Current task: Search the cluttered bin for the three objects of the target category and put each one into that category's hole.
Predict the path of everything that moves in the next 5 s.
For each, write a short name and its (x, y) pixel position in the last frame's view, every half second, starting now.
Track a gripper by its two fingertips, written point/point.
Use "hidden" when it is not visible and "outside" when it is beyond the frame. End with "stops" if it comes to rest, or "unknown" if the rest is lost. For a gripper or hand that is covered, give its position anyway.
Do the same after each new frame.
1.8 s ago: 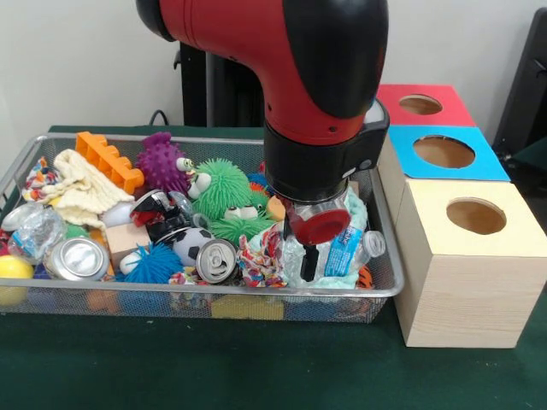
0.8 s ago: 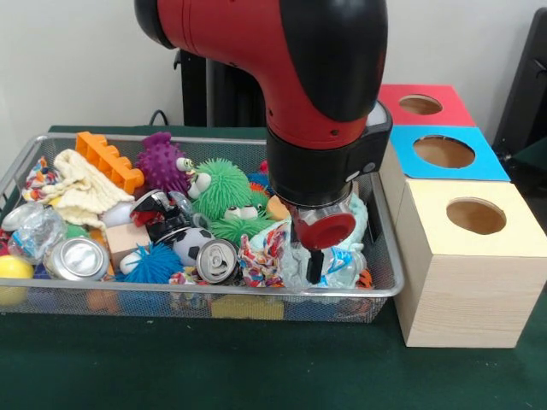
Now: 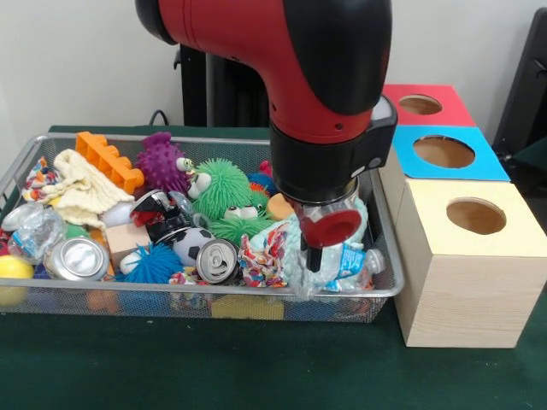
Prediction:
crushed clear plastic bottle with blue label: (335, 267) (344, 268) (360, 246) (384, 183) (385, 141) (367, 142) (379, 138) (387, 120) (395, 104) (402, 97) (409, 97)
gripper: (304, 259)/(304, 259) (308, 263)/(308, 263) (327, 239)/(327, 239) (365, 150)/(365, 150) (357, 110)/(357, 110) (339, 118)/(339, 118) (363, 110)/(363, 110) (375, 94)/(375, 94) (382, 73)/(382, 73) (391, 66)/(391, 66) (402, 64)/(402, 64)

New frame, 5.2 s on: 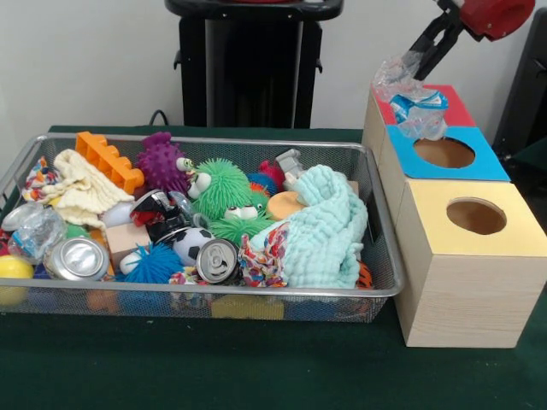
crushed clear plastic bottle with blue label: (411, 98) (423, 99) (451, 62) (462, 56) (439, 62) (422, 88) (415, 111) (430, 123) (459, 126) (484, 123) (488, 102)
gripper: (406, 66)/(406, 66) (419, 68)/(419, 68) (450, 27)/(450, 27) (465, 22)/(465, 22) (444, 26)/(444, 26) (427, 53)/(427, 53) (422, 82)/(422, 82) (434, 92)/(434, 92) (473, 97)/(473, 97) (492, 96)/(492, 96) (499, 80)/(499, 80)

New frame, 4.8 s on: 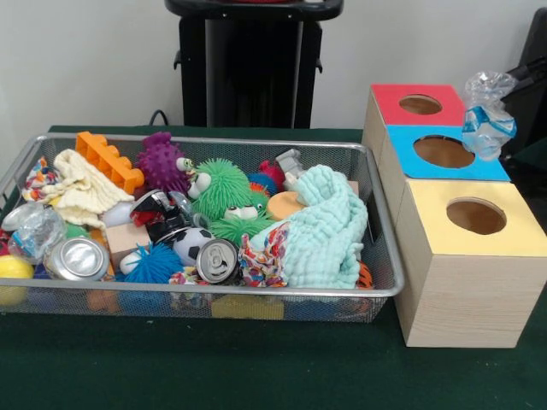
crushed clear plastic bottle with blue label: (489, 116) (484, 70) (464, 23) (409, 11) (395, 27) (386, 43) (393, 59) (415, 79) (428, 96) (433, 102) (440, 113)
gripper: (497, 88)/(497, 88) (498, 49)/(498, 49) outside outside outside (392, 4)/(392, 4) (395, 18)/(395, 18) (418, 40)/(418, 40) (437, 62)/(437, 62) (438, 67)/(438, 67) (447, 79)/(447, 79)

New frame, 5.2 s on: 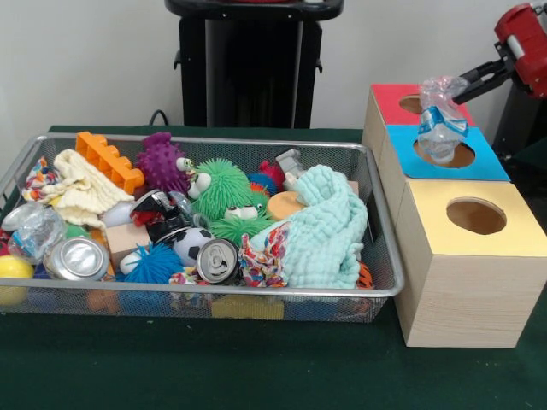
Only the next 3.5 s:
crushed clear plastic bottle with blue label: (443, 120) (445, 127) (450, 128) (454, 126) (473, 121) (489, 106) (481, 84) (463, 77)
gripper: (452, 90)/(452, 90) (454, 96)/(454, 96) (459, 96)/(459, 96) (464, 94)/(464, 94) (482, 92)/(482, 92) (500, 74)/(500, 74) (487, 51)/(487, 51) (468, 41)/(468, 41)

